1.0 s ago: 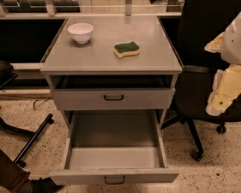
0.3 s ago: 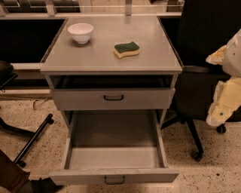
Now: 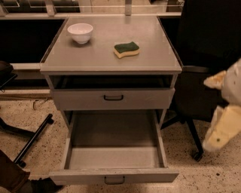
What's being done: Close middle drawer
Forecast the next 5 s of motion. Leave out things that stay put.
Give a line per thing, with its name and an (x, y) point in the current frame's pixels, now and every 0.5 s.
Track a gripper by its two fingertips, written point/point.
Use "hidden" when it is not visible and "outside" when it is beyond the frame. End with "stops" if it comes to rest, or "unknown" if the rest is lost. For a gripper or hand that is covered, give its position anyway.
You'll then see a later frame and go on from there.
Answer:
grey drawer with black handle: (114, 146) (114, 146) (114, 146) (114, 146) (114, 146) (114, 146) (114, 145) (114, 143) (114, 136) (114, 127) (114, 117)
robot gripper: (204, 83)/(208, 149) (180, 120)/(183, 182) (168, 141)/(170, 191) (162, 154)/(163, 191) (156, 167)/(155, 191) (143, 170)/(140, 191) (134, 172)/(130, 191) (128, 173)/(122, 191) (123, 169)/(115, 191) (112, 159)/(105, 188) (102, 149)/(95, 183)

